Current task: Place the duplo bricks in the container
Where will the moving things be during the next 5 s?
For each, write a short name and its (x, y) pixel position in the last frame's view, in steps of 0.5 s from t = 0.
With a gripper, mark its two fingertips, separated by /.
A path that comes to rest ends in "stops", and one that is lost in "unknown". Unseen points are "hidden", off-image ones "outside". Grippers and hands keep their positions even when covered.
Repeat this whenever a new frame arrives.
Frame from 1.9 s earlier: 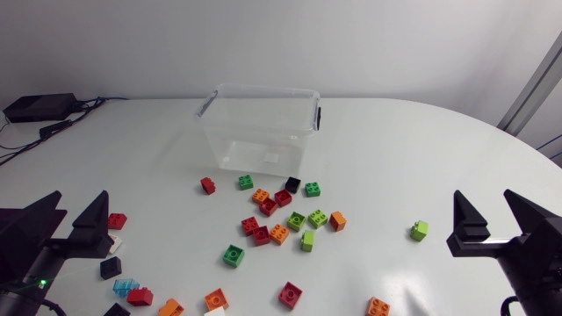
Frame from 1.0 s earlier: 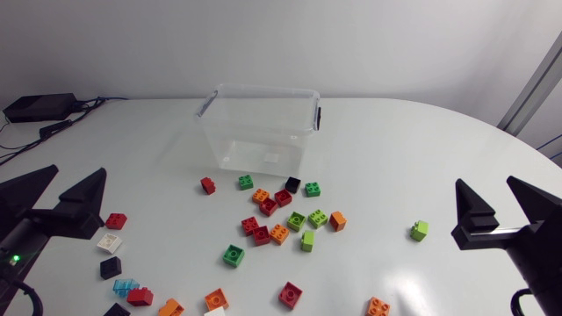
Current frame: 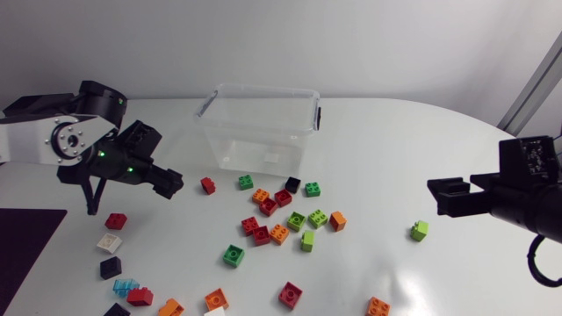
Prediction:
red duplo brick: (207, 185) (207, 185) (207, 185) (207, 185) (207, 185) (202, 162) (200, 122) (215, 97) (231, 88) (246, 128) (256, 148)
lime green duplo brick: (419, 231) (419, 231) (419, 231) (419, 231) (419, 231) (419, 231) (419, 231) (418, 231) (419, 229) (411, 195) (367, 133)
robot's left gripper: (156, 176)/(184, 191) (187, 188)/(200, 207) (199, 185)/(208, 201) (206, 179)/(213, 192) (208, 185)/(214, 194) (203, 178)/(208, 184) (205, 134)/(211, 142) (217, 96)/(224, 102) (233, 89)/(240, 94) (239, 90)/(253, 99) (204, 95)/(225, 109)
robot's right gripper: (422, 189)/(466, 184) (413, 201)/(454, 190) (406, 214)/(440, 196) (404, 221)/(437, 202) (404, 218)/(437, 199) (410, 224)/(442, 208) (425, 233)/(443, 210) (413, 246)/(420, 225) (411, 242)/(414, 232) (405, 207)/(409, 198) (364, 140)/(370, 131)

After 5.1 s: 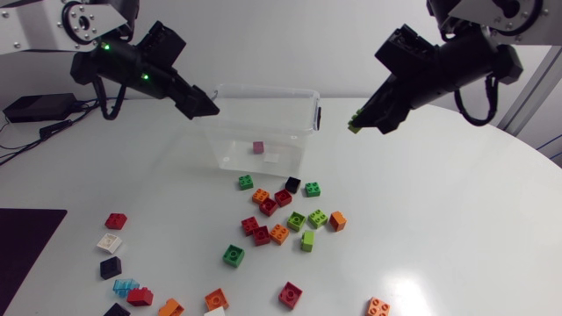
lime green duplo brick: (357, 122) (313, 98) (291, 81) (286, 102) (292, 148) stops
green duplo brick: (233, 255) (233, 255) (233, 255) (233, 255) (233, 255) hidden hidden hidden hidden (233, 100) (238, 118)
robot's left gripper: (199, 100)/(220, 117) (183, 164)/(200, 189) (199, 204)/(213, 235) (212, 233)/(227, 264) (211, 238)/(236, 260) (219, 252)/(239, 269) (228, 256)/(237, 264) (220, 224)/(230, 232) (222, 154)/(233, 159) (226, 106)/(237, 111) (233, 89)/(243, 92)
robot's right gripper: (351, 131)/(358, 122) (308, 103)/(315, 96) (281, 76)/(290, 70) (280, 85)/(304, 70) (308, 96)/(337, 77) (335, 135)/(364, 112) (345, 188)/(371, 163) (339, 224)/(362, 202) (331, 232)/(350, 216) (332, 231)/(340, 224) (340, 205)/(347, 200)

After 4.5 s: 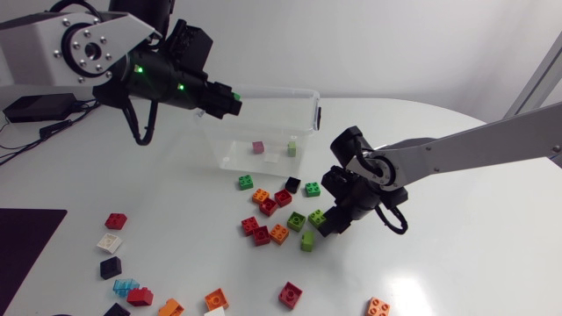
green duplo brick: (233, 100) (238, 118) (243, 135) (246, 142) (247, 141) (245, 141) stops
orange duplo brick: (337, 223) hidden hidden hidden (286, 100) (267, 124) (249, 147) (238, 162) stops
orange duplo brick: (171, 310) (171, 310) (171, 310) (171, 310) (171, 310) (171, 310) (171, 310) (171, 310) (171, 310) (172, 308) (179, 287)
robot's left gripper: (226, 106)/(237, 111) (233, 89)/(243, 92) (217, 85)/(242, 93) (190, 96)/(217, 110) (178, 137)/(200, 161) (168, 173)/(179, 209) (158, 224)/(157, 266) (165, 266)/outside (181, 283)/outside (189, 296)/outside (188, 292)/(179, 307)
robot's right gripper: (332, 231)/(340, 224) (340, 205)/(347, 200) (325, 161)/(333, 156) (303, 105)/(311, 100) (277, 86)/(285, 82) (275, 88)/(283, 85) (275, 91)/(302, 78) (293, 106)/(325, 88) (319, 154)/(350, 131) (322, 200)/(351, 171) (312, 251)/(330, 216)

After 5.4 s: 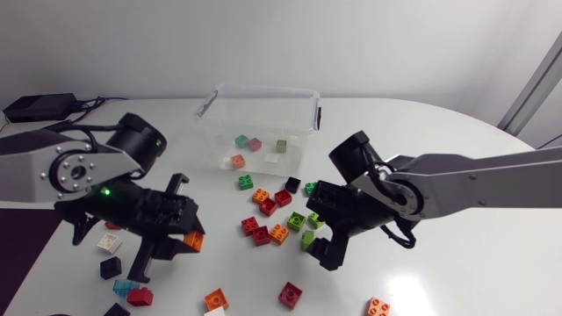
lime green duplo brick: (281, 146) (281, 146) (281, 146) (281, 146) (281, 146) (281, 146) (281, 146) (285, 149) (290, 153) stops
orange duplo brick: (193, 240) (209, 181) (232, 124) (240, 99) (238, 120) (235, 142) (234, 154) stops
lime green duplo brick: (307, 241) (307, 241) (309, 229) (311, 191) (306, 148) (301, 105) (293, 78) (273, 102) (254, 147) (253, 153) (252, 160)
red duplo brick: (249, 226) (249, 226) (249, 226) (249, 226) (249, 226) (249, 226) (249, 226) (249, 226) (247, 223) (242, 215) (236, 208)
robot's left gripper: (202, 242)/(197, 257) (218, 179)/(217, 193) (238, 116)/(242, 126) (239, 85)/(246, 92) (227, 78)/(248, 93) (210, 113)/(232, 139) (220, 180)/(232, 213) (235, 204)/(244, 238) (243, 215)/(251, 247) (249, 222)/(252, 232) (238, 214)/(241, 226)
robot's right gripper: (308, 259)/(320, 226) (304, 255)/(313, 230) (311, 246)/(315, 234) (308, 207)/(313, 195) (305, 144)/(312, 134) (298, 100)/(307, 92) (288, 86)/(297, 80) (272, 82)/(288, 74) (284, 100)/(311, 86) (320, 162)/(347, 144) (320, 207)/(345, 186)

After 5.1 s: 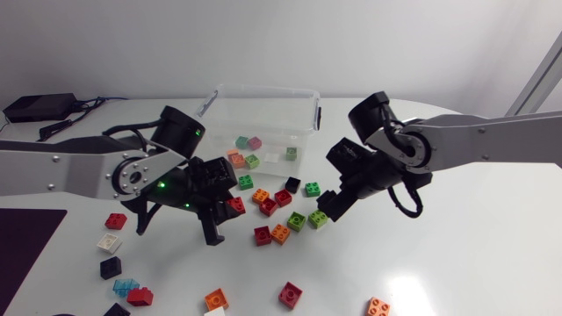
red duplo brick: (235, 206) (233, 157) (238, 118) (243, 89) (237, 105) (254, 152) stops
lime green duplo brick: (317, 219) (317, 219) hidden hidden (321, 166) (304, 107) (286, 100) hidden (279, 146) (267, 147) (267, 147)
robot's left gripper: (234, 208)/(238, 219) (233, 158)/(238, 170) (235, 115)/(243, 125) (241, 93)/(248, 101) (231, 83)/(247, 95) (203, 93)/(227, 115) (196, 128)/(213, 160) (202, 184)/(202, 226) (215, 251)/(193, 300) (222, 282)/outside (225, 289)/(208, 310)
robot's right gripper: (319, 215)/(342, 194) (315, 239)/(336, 217) (312, 231)/(322, 221) (323, 212)/(331, 204) (319, 178)/(328, 170) (301, 118)/(312, 111) (282, 105)/(293, 99) (276, 99)/(285, 94) (274, 110)/(300, 98) (295, 141)/(323, 124) (303, 224)/(327, 194)

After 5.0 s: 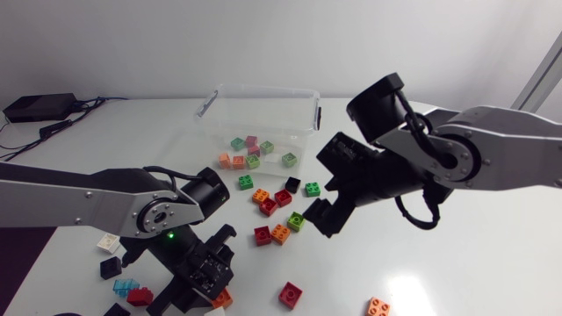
orange duplo brick: (220, 299) (226, 298) (225, 244) (225, 190) (227, 133) (240, 105) (234, 147) (233, 149) stops
red duplo brick: (290, 295) (290, 295) hidden hidden hidden hidden (301, 140) (292, 112) (282, 84) (272, 84) (260, 126)
robot's left gripper: (225, 289)/(208, 310) (224, 291)/(214, 304) (209, 252)/(202, 265) (210, 200)/(208, 212) (221, 135)/(223, 147) (236, 95)/(242, 104) (225, 85)/(243, 104) (207, 93)/(230, 119) (217, 144)/(235, 175) (239, 184)/(250, 220) (252, 218)/(259, 255)
robot's right gripper: (303, 224)/(327, 194) (300, 285)/(318, 243) (295, 314)/(308, 271) outside/(300, 281) (297, 294)/(303, 280) (298, 227)/(306, 215) (296, 149)/(306, 141) (286, 116)/(296, 109) (280, 90)/(289, 84) (274, 83)/(297, 71) (310, 110)/(339, 94)

